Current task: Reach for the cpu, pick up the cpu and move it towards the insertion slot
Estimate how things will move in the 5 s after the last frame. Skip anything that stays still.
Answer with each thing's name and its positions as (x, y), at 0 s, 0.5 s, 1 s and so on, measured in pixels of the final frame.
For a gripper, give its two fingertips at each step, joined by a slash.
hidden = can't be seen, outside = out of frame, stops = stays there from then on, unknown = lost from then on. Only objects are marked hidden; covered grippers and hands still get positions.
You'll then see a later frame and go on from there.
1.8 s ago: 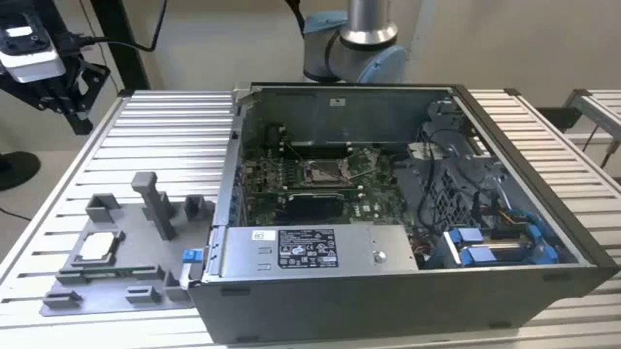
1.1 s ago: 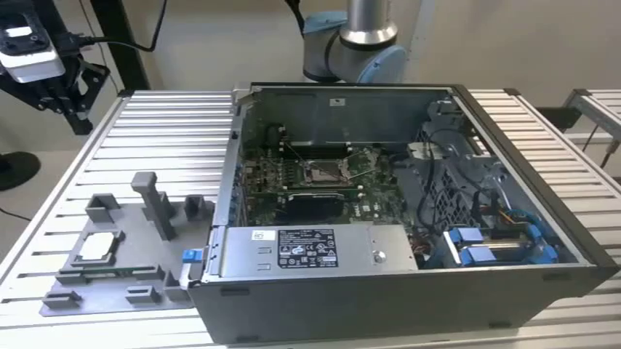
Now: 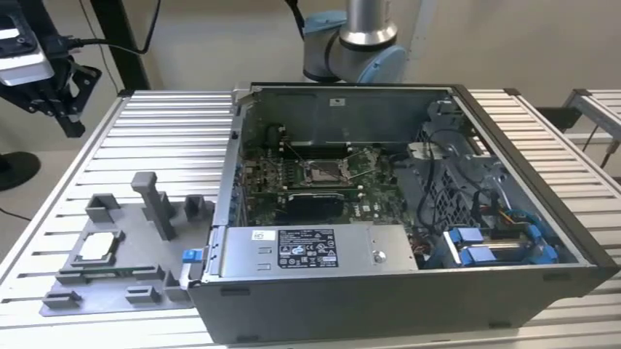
gripper: (78, 133)/(78, 133) (68, 143)/(68, 143) (63, 150)/(63, 150) (95, 142)/(21, 143) (95, 142)/(21, 143) (95, 142)/(21, 143) (95, 142)/(21, 143) (96, 144)/(23, 145) (98, 149)/(26, 150) (100, 153)/(29, 154) (102, 156)/(32, 158)

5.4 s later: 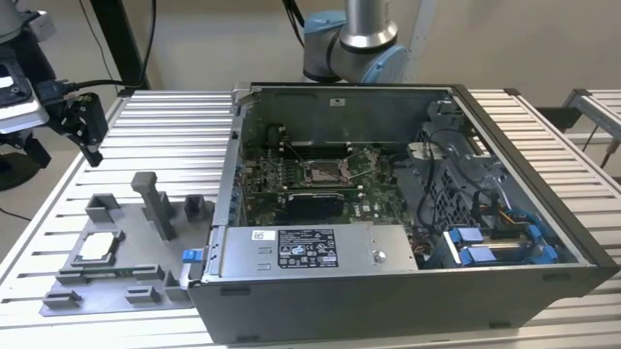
gripper: (103, 159)/(34, 160) (105, 163)/(37, 164) (107, 166)/(39, 167) (108, 169)/(41, 170) (110, 172)/(44, 174) (112, 176)/(46, 177) (114, 179)/(49, 181) (114, 184)/(50, 186) (115, 189)/(51, 191) (115, 195)/(52, 197) (116, 201)/(54, 203)

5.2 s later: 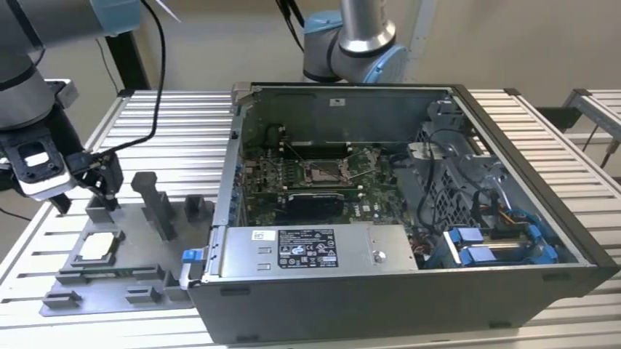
gripper: (117, 203)/(55, 205) (118, 207)/(57, 210) (119, 211)/(59, 214) (119, 216)/(58, 218) (118, 221)/(58, 223) (117, 225)/(57, 228) (117, 229)/(58, 232) (117, 233)/(58, 236) (118, 237)/(59, 240) stops

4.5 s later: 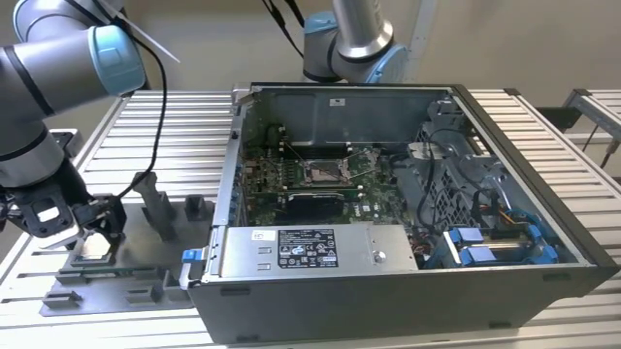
gripper: (119, 239)/(61, 242) (120, 240)/(62, 243) (120, 241)/(63, 244) (121, 241)/(63, 244) (121, 241)/(63, 244) (121, 241)/(63, 244) (121, 241)/(63, 244) (121, 241)/(63, 244) (96, 247)/(96, 247) stops

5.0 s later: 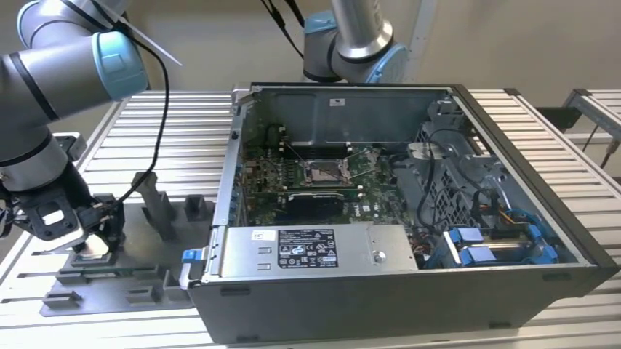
silver square CPU: (95, 245) (92, 240) (89, 236) (86, 234) (84, 232) (83, 231) stops
gripper: (96, 246)/(96, 246) (92, 242)/(92, 242) (90, 238)/(90, 238) (89, 237)/(89, 237) (88, 235)/(88, 235) (87, 234)/(87, 234) stops

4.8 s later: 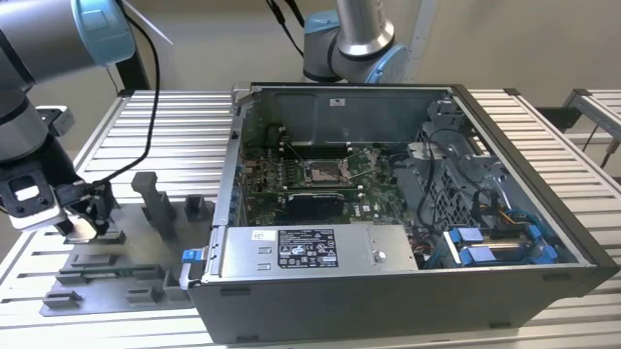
silver square CPU: (81, 228) (79, 226) (77, 224) (74, 220) (70, 216) (67, 212) (64, 208) (60, 205) (56, 200) (52, 196) (49, 191)
gripper: (85, 231)/(85, 231) (84, 229)/(84, 229) (82, 227)/(82, 227) (80, 223)/(80, 223) (77, 220)/(77, 220) (74, 216)/(74, 216) (70, 211)/(70, 211) (67, 206)/(67, 206) (64, 202)/(64, 202) (61, 198)/(61, 198) (58, 194)/(58, 194)

